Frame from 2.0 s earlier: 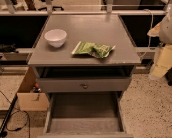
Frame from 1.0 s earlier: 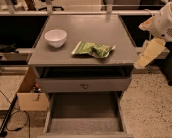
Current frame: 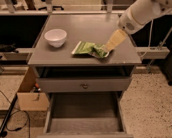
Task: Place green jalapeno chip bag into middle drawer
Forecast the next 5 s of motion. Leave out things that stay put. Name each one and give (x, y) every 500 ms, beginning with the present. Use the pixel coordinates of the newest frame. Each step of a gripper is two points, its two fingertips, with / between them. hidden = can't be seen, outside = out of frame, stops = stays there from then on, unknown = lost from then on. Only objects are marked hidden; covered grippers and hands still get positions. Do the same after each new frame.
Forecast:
green jalapeno chip bag: (93, 50) (93, 50) (93, 50) (94, 49) (94, 49) (95, 46) (95, 45) (98, 45) (107, 47) (119, 50) (124, 62)
robot gripper: (105, 50)/(117, 23) (96, 53)/(108, 28) (90, 55)/(100, 33) (90, 54)/(99, 37) (90, 52)/(98, 40) (93, 48)/(96, 44) (94, 48)/(96, 45) (97, 47)/(99, 44) (105, 46)/(106, 43) (117, 48)/(118, 45) (121, 59)/(123, 56)

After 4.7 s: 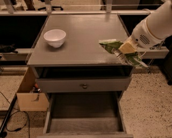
green jalapeno chip bag: (123, 53) (124, 66) (122, 71) (117, 77) (109, 93) (105, 99) (102, 105) (99, 109) (96, 109) (94, 109) (90, 109)
robot gripper: (120, 51)/(121, 48) (122, 63)/(123, 60) (121, 68)/(122, 65) (116, 74)/(117, 72) (108, 91)/(109, 89) (105, 97)/(106, 95) (101, 104)/(102, 102) (98, 108)/(99, 106) (96, 108)/(96, 106) (93, 108)/(94, 106) (90, 108)/(90, 106)

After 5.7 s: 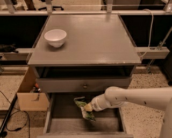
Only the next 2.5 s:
green jalapeno chip bag: (85, 109) (85, 114) (84, 116) (84, 117) (83, 118) (83, 119)
robot gripper: (84, 108)/(85, 106) (84, 114)/(85, 112) (83, 116)/(84, 114) (82, 117)/(84, 113) (79, 120)/(84, 111) (77, 123)/(84, 109)

